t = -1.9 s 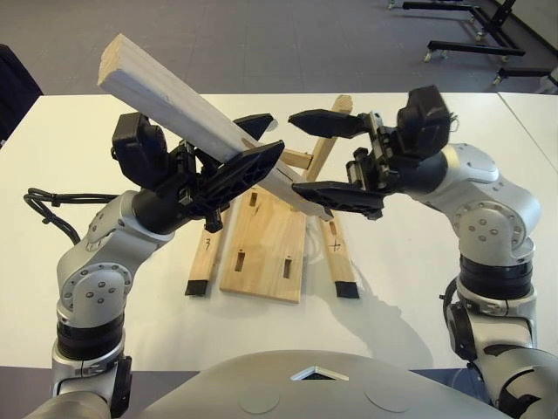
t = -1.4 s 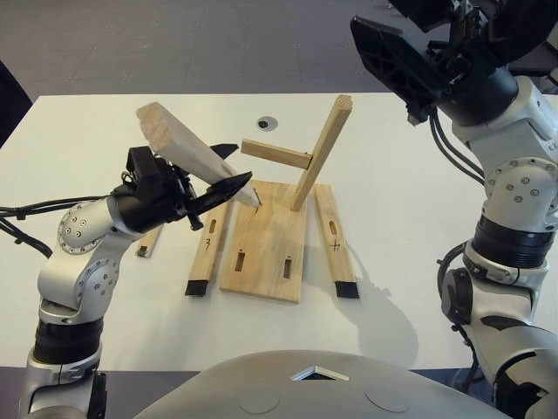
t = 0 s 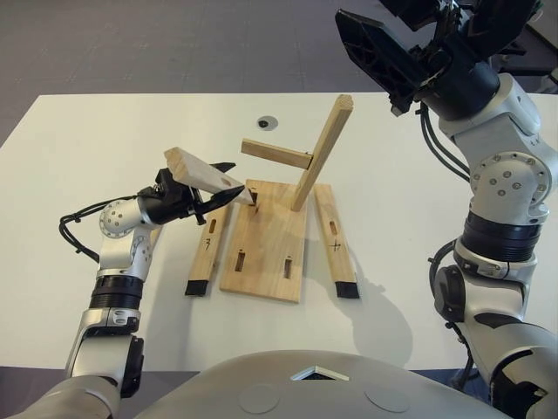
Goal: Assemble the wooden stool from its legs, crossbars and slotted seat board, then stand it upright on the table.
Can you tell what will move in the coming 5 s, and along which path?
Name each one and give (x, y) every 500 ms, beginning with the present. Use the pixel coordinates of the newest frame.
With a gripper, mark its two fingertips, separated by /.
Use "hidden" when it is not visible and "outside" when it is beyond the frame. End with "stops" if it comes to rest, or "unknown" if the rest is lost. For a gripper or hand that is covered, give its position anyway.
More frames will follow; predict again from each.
wooden leg marked 1: (209, 177) (206, 188) (205, 196) (200, 199) (199, 196) (198, 194) (203, 191) (210, 188) (211, 188) (213, 192) (215, 194)
wooden leg marked 2: (322, 152) (324, 155) (320, 166) (318, 172) (316, 167) (317, 167) (320, 167) (323, 167) (323, 167) (321, 168) (319, 171)
short wooden crossbar: (276, 154) (278, 159) (272, 176) (269, 185) (268, 183) (269, 182) (273, 182) (276, 182) (276, 183) (275, 186) (273, 190)
slotted wooden seat board: (268, 242) (272, 246) (281, 265) (284, 276) (288, 274) (290, 272) (292, 272) (293, 272) (296, 273) (300, 275) (298, 277)
left gripper: (235, 164)/(245, 187) (235, 175)/(242, 198) (237, 188)/(240, 213) (232, 191)/(235, 214) (229, 187)/(233, 208) (228, 186)/(231, 206) (233, 184)/(236, 204) (239, 183)/(242, 203) (239, 184)/(243, 203) (240, 187)/(245, 208) (242, 190)/(247, 213)
right gripper: (373, 0)/(337, 12) (369, 0)/(334, 13) (366, 0)/(332, 13) (362, 0)/(329, 15) (351, 2)/(317, 29) (329, 6)/(296, 57) (315, 58)/(288, 97) (314, 83)/(289, 117) (312, 88)/(287, 122) (307, 93)/(282, 128) (305, 99)/(281, 134)

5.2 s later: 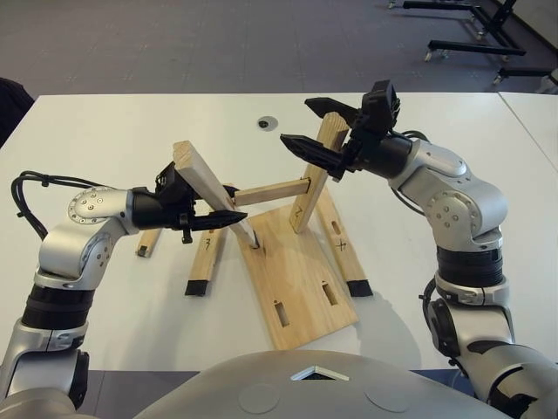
wooden leg marked 1: (214, 195) (216, 201) (217, 207) (215, 205) (215, 204) (218, 204) (220, 202) (223, 202) (225, 204) stops
wooden leg marked 2: (318, 172) (319, 176) (320, 180) (318, 180) (320, 183) (325, 187) (325, 189) (325, 189) (328, 190) stops
short wooden crossbar: (271, 192) (271, 196) (271, 200) (270, 199) (271, 201) (273, 205) (273, 205) (272, 206) (276, 207) stops
slotted wooden seat board: (296, 278) (296, 283) (295, 287) (295, 287) (294, 289) (293, 291) stops
left gripper: (242, 191)/(248, 215) (242, 199)/(250, 222) (243, 205)/(252, 227) (241, 203)/(249, 225) (240, 201)/(248, 223) (242, 200)/(248, 223) (244, 200)/(250, 222) (246, 201)/(251, 223) (249, 204)/(254, 226) stops
right gripper: (304, 101)/(280, 137) (304, 107)/(280, 142) (304, 112)/(280, 147) (303, 112)/(279, 148) (301, 121)/(281, 161) (299, 135)/(288, 183) (297, 143)/(289, 191) (285, 133)/(276, 190) (260, 89)/(249, 171) (240, 82)/(232, 172) (245, 132)/(250, 200)

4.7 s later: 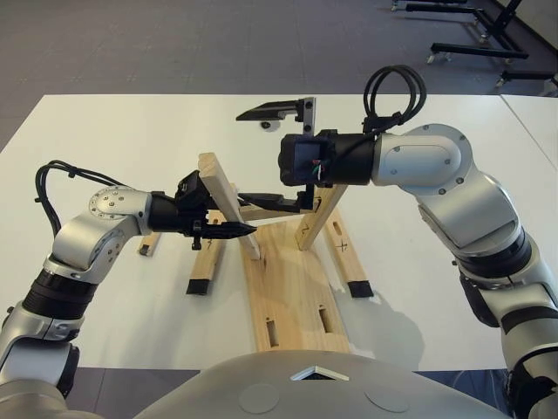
left gripper: (251, 206)/(257, 229) (252, 206)/(257, 229) (254, 209)/(259, 231) (255, 211)/(258, 233) (255, 210)/(259, 233) (254, 210)/(256, 233) (255, 210)/(257, 233) (252, 209)/(257, 236) (242, 201)/(255, 242) (248, 201)/(254, 239) (195, 160)/(214, 197)
right gripper: (235, 119)/(238, 196) (252, 141)/(258, 203) (254, 145)/(263, 204) (255, 140)/(264, 202) (255, 82)/(249, 170) (445, 83)/(418, 122) (366, 129)/(363, 169) (360, 138)/(359, 178) (358, 140)/(356, 180) (356, 137)/(350, 178) (380, 126)/(375, 166)

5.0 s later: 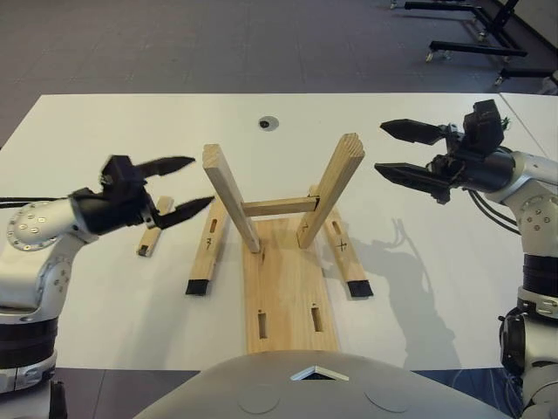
wooden leg marked 1: (230, 197) (231, 198) (238, 200) (235, 196) (236, 196) (236, 192) (236, 180) (237, 173) stops
wooden leg marked 2: (330, 189) (331, 190) (336, 193) (339, 203) (337, 204) (336, 198) (333, 183) (331, 175) stops
short wooden crossbar: (280, 207) (281, 207) (288, 211) (284, 213) (284, 213) (284, 208) (284, 194) (283, 186) stops
slotted wooden seat board: (287, 291) (288, 291) (299, 294) (280, 298) (277, 298) (278, 292) (280, 278) (282, 269) stops
short wooden crossbar: (155, 226) (155, 226) hidden (155, 226) (155, 226) (155, 226) (155, 226) (155, 226) (155, 226) (159, 226) (181, 196)
left gripper: (195, 160)/(214, 197) (134, 16)/(162, 40) (237, 67)/(269, 96) (228, 73)/(254, 110) (220, 140)/(227, 185) (238, 211)/(236, 248) (247, 207)/(251, 238) (212, 205)/(227, 226) (133, 212)/(162, 219) (147, 236)/(170, 241) (167, 205)/(183, 211)
right gripper: (380, 126)/(375, 166) (397, 9)/(381, 46) (320, 77)/(309, 133) (361, 79)/(356, 124) (385, 141)/(383, 179) (339, 198)/(330, 233) (329, 175)/(319, 210) (366, 136)/(357, 166) (451, 88)/(447, 105) (452, 95)/(446, 111) (440, 86)/(430, 99)

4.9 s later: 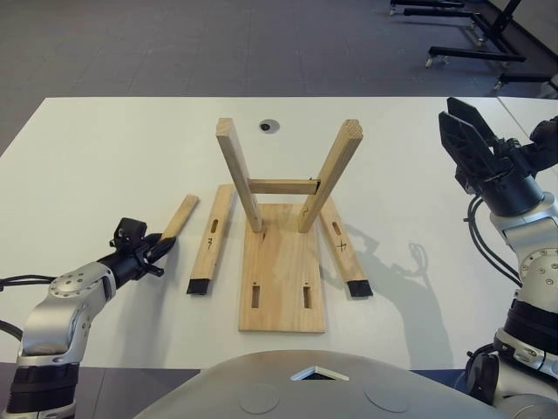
short wooden crossbar: (175, 223) (205, 88) (255, 17) (305, 33) (308, 38) (312, 37) (401, 29) (437, 63) (400, 127) (364, 190) (364, 202)
left gripper: (162, 234)/(176, 237) (186, 88)/(208, 107) (231, 11)/(255, 42) (276, 31)/(297, 65) (276, 39)/(295, 73) (262, 51)/(283, 85) (172, 39)/(209, 70) (114, 25)/(160, 51) (106, 22)/(153, 44) (98, 19)/(147, 37) (94, 20)/(144, 36)
right gripper: (448, 99)/(440, 113) (408, 37)/(390, 43) (367, 0)/(346, 0) (344, 0)/(330, 0) (351, 0)/(337, 0) (357, 0)/(344, 0) (442, 0)/(429, 0) (468, 38)/(456, 38) (421, 100)/(409, 101) (373, 163)/(362, 164) (368, 184)/(355, 185)

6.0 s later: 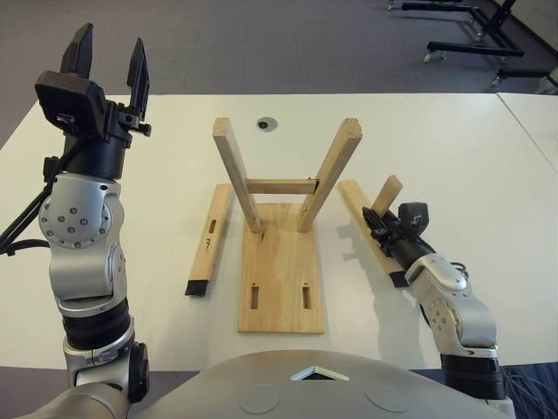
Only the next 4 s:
left gripper: (91, 23)/(139, 38) (87, 17)/(137, 31) (88, 19)/(137, 33) (86, 16)/(136, 32) (91, 16)/(140, 32) (96, 26)/(144, 41) (72, 48)/(121, 58) (47, 70)/(98, 76) (65, 67)/(115, 75)
right gripper: (380, 207)/(363, 208) (402, 176)/(371, 179) (437, 61)/(399, 61) (436, 52)/(396, 55) (418, 79)/(380, 84) (431, 76)/(395, 79) (465, 75)/(427, 78) (413, 209)/(385, 219) (400, 238)/(373, 250)

